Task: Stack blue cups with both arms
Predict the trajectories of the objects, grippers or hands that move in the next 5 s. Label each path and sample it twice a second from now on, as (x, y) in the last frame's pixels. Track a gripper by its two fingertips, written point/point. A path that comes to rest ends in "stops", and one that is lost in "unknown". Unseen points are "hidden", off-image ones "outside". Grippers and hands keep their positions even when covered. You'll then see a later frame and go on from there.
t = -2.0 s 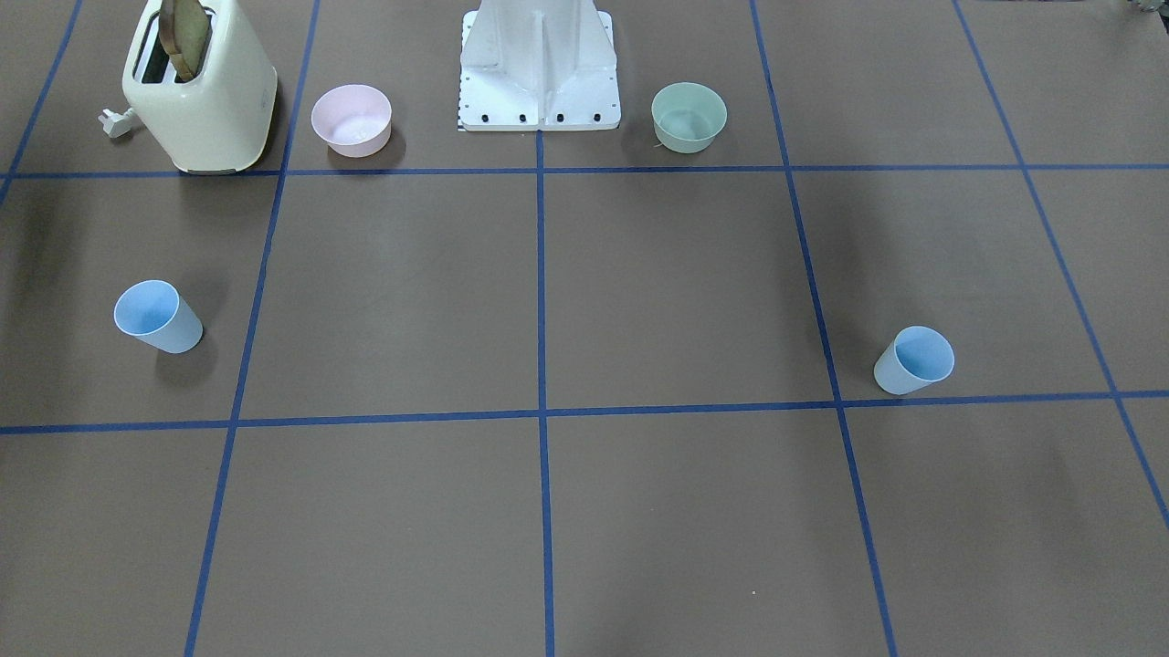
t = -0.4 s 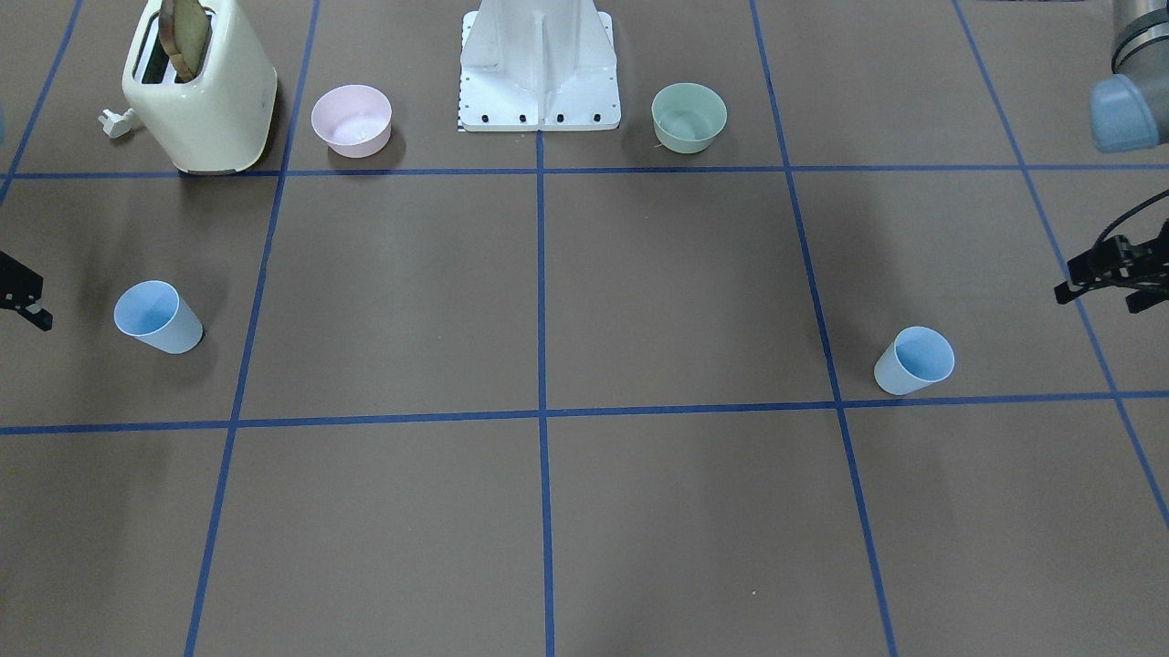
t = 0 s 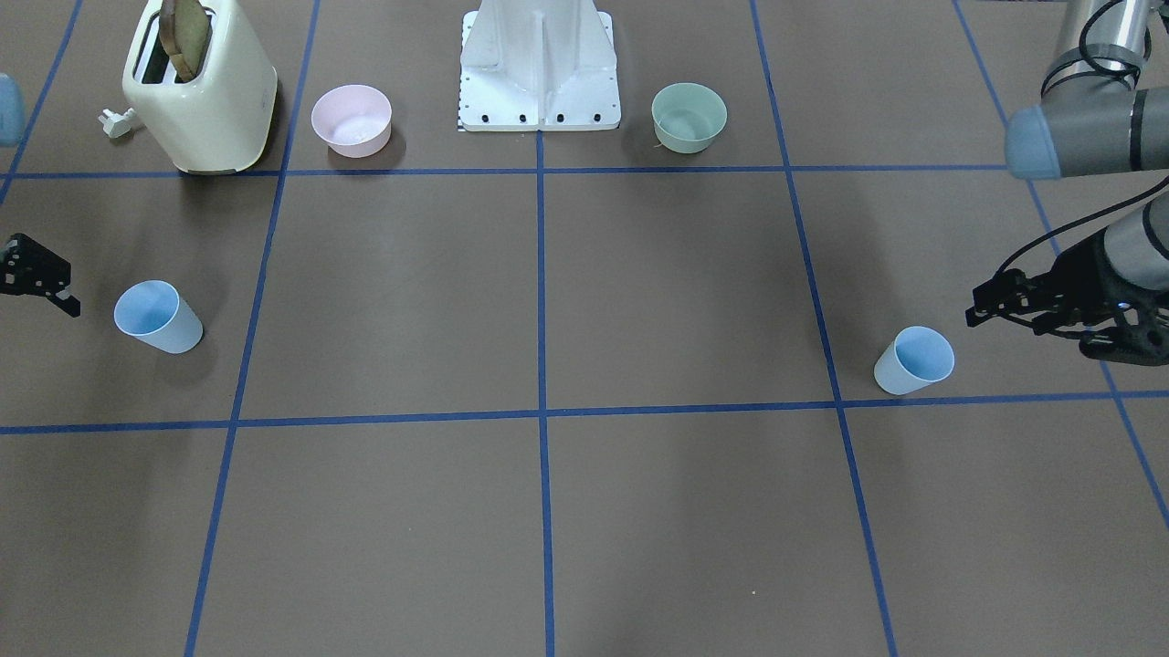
light blue cup: (913, 361) (913, 361) (913, 361) (913, 361) (888, 357) (860, 352) (796, 337) (677, 309) (594, 290) (566, 285) (556, 285)
robot's left gripper: (1031, 330)/(969, 321) (989, 363)/(931, 354) (960, 362)/(911, 353) (953, 359)/(914, 352) (934, 362)/(930, 361) (912, 361)/(910, 361) (817, 335)/(815, 335) (691, 304)/(690, 304) (618, 280)/(617, 280) (593, 277)/(591, 277) (582, 278)/(581, 278)
robot's right gripper: (75, 313)/outside (90, 299)/(14, 329) (103, 294)/(30, 325) (113, 292)/(40, 323) (121, 291)/(50, 322) (129, 290)/(59, 321) (136, 289)/(67, 320) (140, 292)/(72, 322) (147, 298)/(87, 325) (147, 306)/(104, 325) (144, 311)/(117, 323)

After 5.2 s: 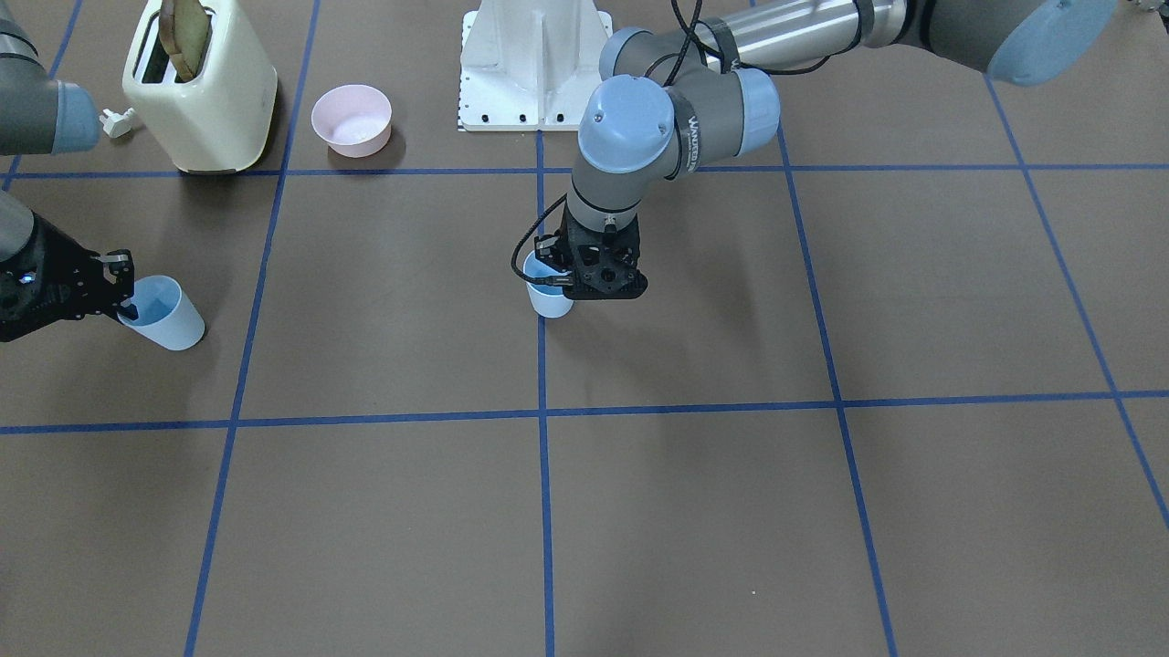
light blue cup: (161, 312) (162, 311) (178, 308) (228, 300) (277, 292) (382, 268) (472, 249) (520, 243) (547, 241) stops
robot's left gripper: (580, 277)/(578, 277) (576, 276)/(574, 276) (586, 275)/(560, 274) (591, 274)/(557, 273) (636, 285)/(599, 280) (739, 316)/(690, 303) (835, 343)/(775, 321) (855, 346)/(793, 324) stops
robot's right gripper: (140, 313)/(122, 321) (133, 317)/(131, 318) (135, 322)/(132, 323) (163, 318)/(161, 318) (229, 305)/(227, 306) (359, 273)/(357, 273) (455, 253)/(452, 253) (501, 242)/(499, 243) (520, 252)/(518, 253) stops

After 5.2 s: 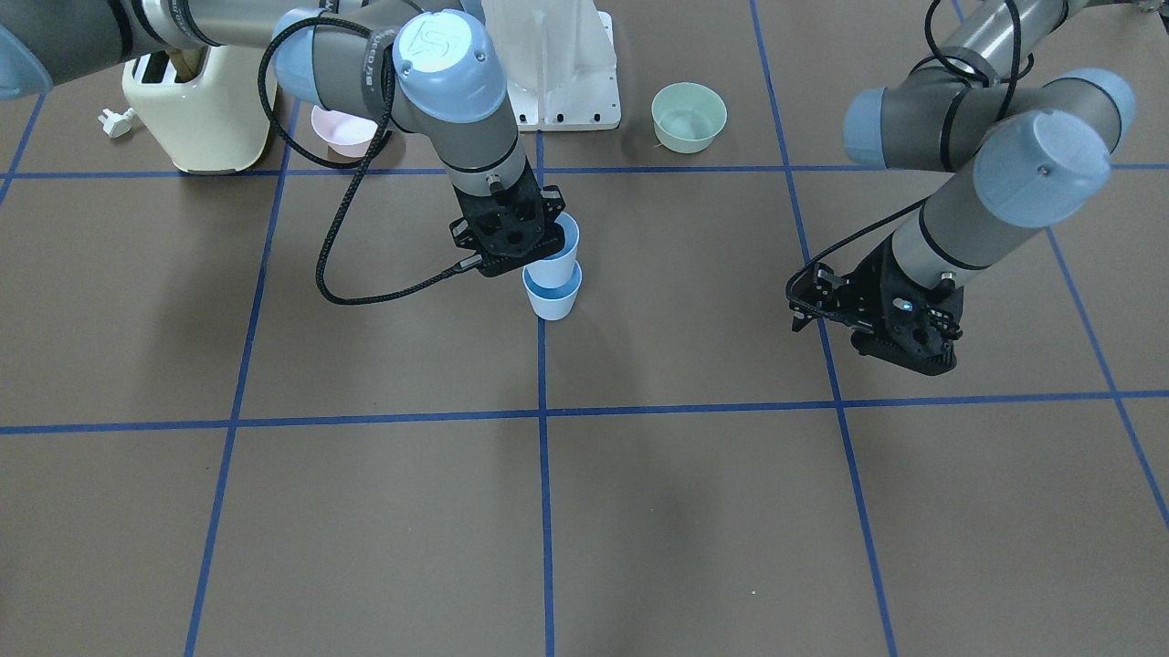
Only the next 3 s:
light blue cup: (552, 250) (552, 267) (552, 279) stops
robot's left gripper: (858, 347)/(797, 325) (860, 348)/(798, 325) (869, 350)/(807, 328) (926, 358)/(854, 336) (1065, 366)/(987, 342) outside/(1133, 325) outside
robot's right gripper: (524, 256)/(522, 257) (546, 255)/(497, 274) (498, 263)/(426, 285) (300, 332)/(221, 338) (63, 365)/outside outside outside

